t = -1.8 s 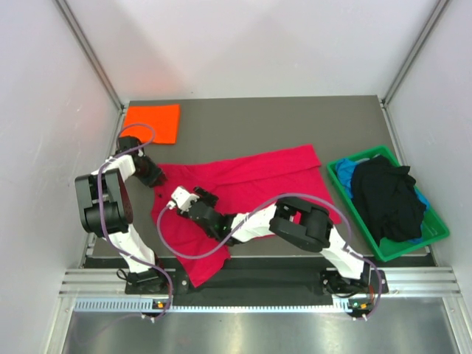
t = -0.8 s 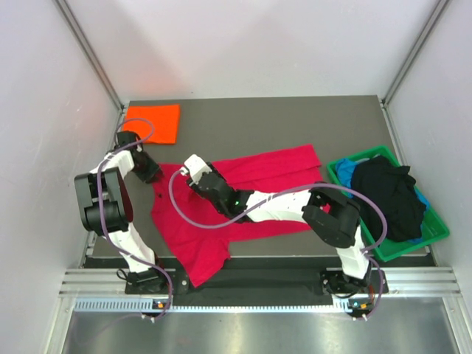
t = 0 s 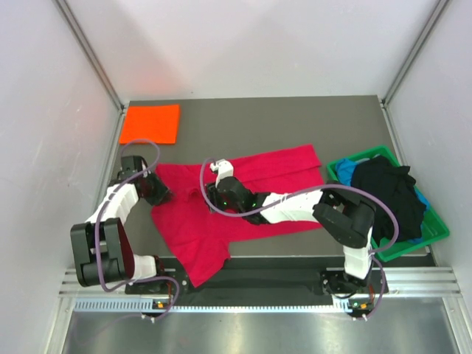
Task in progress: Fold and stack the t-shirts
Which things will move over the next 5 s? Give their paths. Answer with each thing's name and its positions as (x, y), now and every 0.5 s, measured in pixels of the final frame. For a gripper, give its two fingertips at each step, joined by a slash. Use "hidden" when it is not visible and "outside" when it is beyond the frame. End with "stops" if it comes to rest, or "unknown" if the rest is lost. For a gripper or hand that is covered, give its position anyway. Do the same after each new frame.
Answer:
robot's left gripper: (171, 199)/(174, 195) (175, 199)/(179, 193) (177, 199)/(180, 195) (175, 195)/(175, 195) (173, 192)/(173, 192) (179, 205)/(179, 205) (183, 206)/(183, 206) (183, 211)/(183, 211) (183, 216)/(183, 216) (162, 188)/(170, 181) (153, 183)/(159, 177)
robot's right gripper: (206, 200)/(214, 196) (203, 202)/(212, 198) (198, 196)/(206, 192) (205, 195)/(206, 195) (207, 190)/(207, 190) (213, 197)/(213, 197) (215, 198)/(215, 198) (216, 198)/(216, 198) stops

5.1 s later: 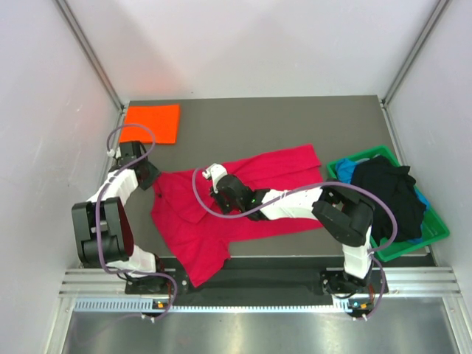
robot's left gripper: (152, 183)/(158, 176) (159, 183)/(159, 182) (156, 182)/(156, 182) (157, 192)/(157, 192) (154, 191)/(154, 191) (152, 191)/(154, 189) (149, 173)/(152, 169) (153, 184)/(154, 183) stops
robot's right gripper: (217, 202)/(217, 202) (216, 202)/(216, 201) (216, 201)/(216, 201) (216, 201)/(216, 201) (218, 202)/(218, 202) (222, 207)/(224, 205) (203, 205)/(207, 201) (191, 219)/(196, 214) (189, 224)/(195, 218) (195, 221)/(195, 221) (193, 227)/(193, 227)

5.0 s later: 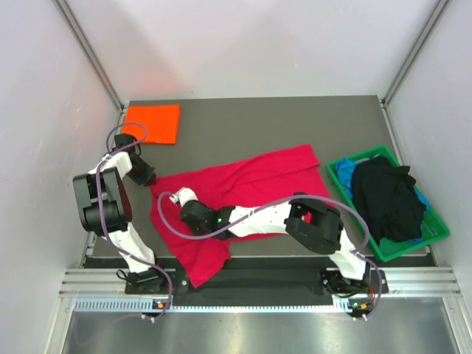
red t-shirt: (237, 206) (237, 206) (235, 206) (235, 206) (235, 206) (235, 206) (235, 206) (235, 206) (233, 205) (227, 199) (225, 198)
robot's left gripper: (153, 183)/(154, 182) (154, 182)/(156, 181) (146, 183)/(150, 179) (145, 179)/(148, 176) (151, 187)/(153, 185) (151, 182)/(153, 180) (150, 183)/(152, 180) (143, 178)/(146, 175) (146, 184)/(147, 183) (145, 172)/(145, 171) (144, 167)/(148, 162)
robot's right gripper: (193, 227)/(193, 227) (190, 229)/(196, 225) (220, 192)/(226, 190) (221, 201)/(225, 201) (217, 206)/(221, 206) (221, 208)/(221, 208) (223, 206)/(227, 206) (257, 165)/(260, 165) (282, 160)/(283, 160) (297, 157)/(298, 157) (296, 156)/(298, 157)

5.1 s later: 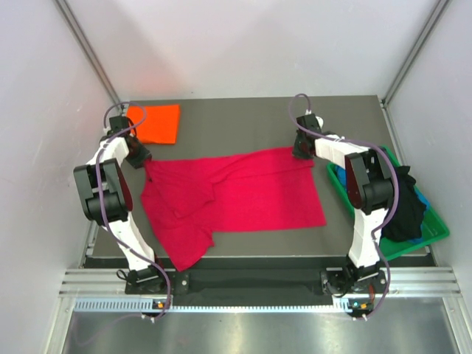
red t-shirt: (225, 198) (224, 197) (220, 192) stops
robot's left gripper: (145, 165)/(150, 161) (147, 166)/(150, 164) (146, 155)/(146, 155) (138, 155)/(144, 150) (153, 181)/(159, 177) (154, 175)/(159, 172) (155, 171)/(155, 171) (152, 164)/(153, 164) (152, 169)/(156, 166) (153, 169)/(155, 167) (152, 162)/(152, 162)
robot's right gripper: (296, 156)/(298, 157) (296, 156)/(298, 156) (297, 155)/(299, 155) (300, 148)/(305, 149) (303, 149)/(309, 150) (308, 154)/(314, 156) (308, 162)/(313, 163) stops

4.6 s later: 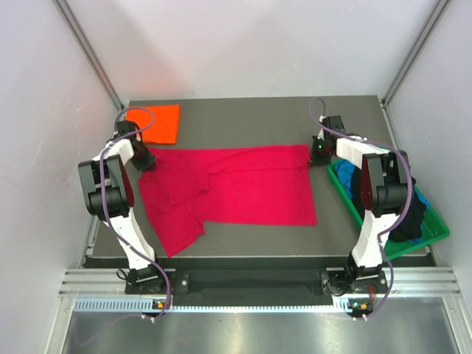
robot's left gripper: (154, 169)/(155, 168) (151, 159)/(151, 159) (150, 161)/(150, 161) (146, 155)/(146, 155) (144, 157)/(144, 157) (138, 157)/(143, 154) (146, 174)/(151, 171) (158, 192)/(161, 190) (157, 190)/(157, 190) (153, 186)/(154, 185) (153, 188)/(156, 187)
robot's right gripper: (309, 165)/(309, 165) (309, 163)/(309, 163) (308, 168)/(308, 168) (308, 167)/(308, 167) (305, 167)/(306, 167) (306, 167)/(307, 167) (297, 163)/(299, 163) (291, 167)/(293, 168) stops

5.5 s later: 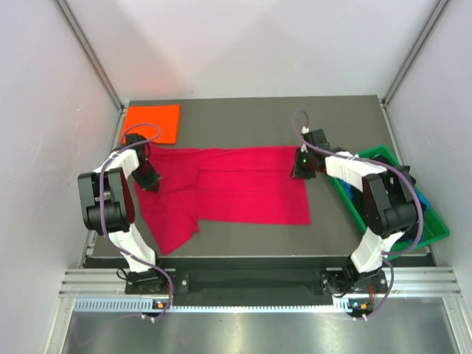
robot's left gripper: (156, 191)/(157, 190) (157, 191)/(157, 191) (156, 189)/(156, 188) (157, 187)/(157, 187) (152, 183)/(152, 183) (155, 197)/(155, 197) (147, 171)/(151, 169) (147, 164)/(150, 162) (146, 166)/(148, 164) (142, 150)/(148, 146) (150, 159)/(153, 157)
robot's right gripper: (291, 177)/(293, 177) (292, 184)/(294, 184) (292, 183)/(294, 184) (293, 183)/(294, 184) (293, 183)/(295, 183) (294, 182)/(295, 182) (298, 180)/(300, 180) (302, 177)/(304, 178) (307, 174)/(309, 174) (311, 168)/(314, 169) (306, 165)/(311, 166)

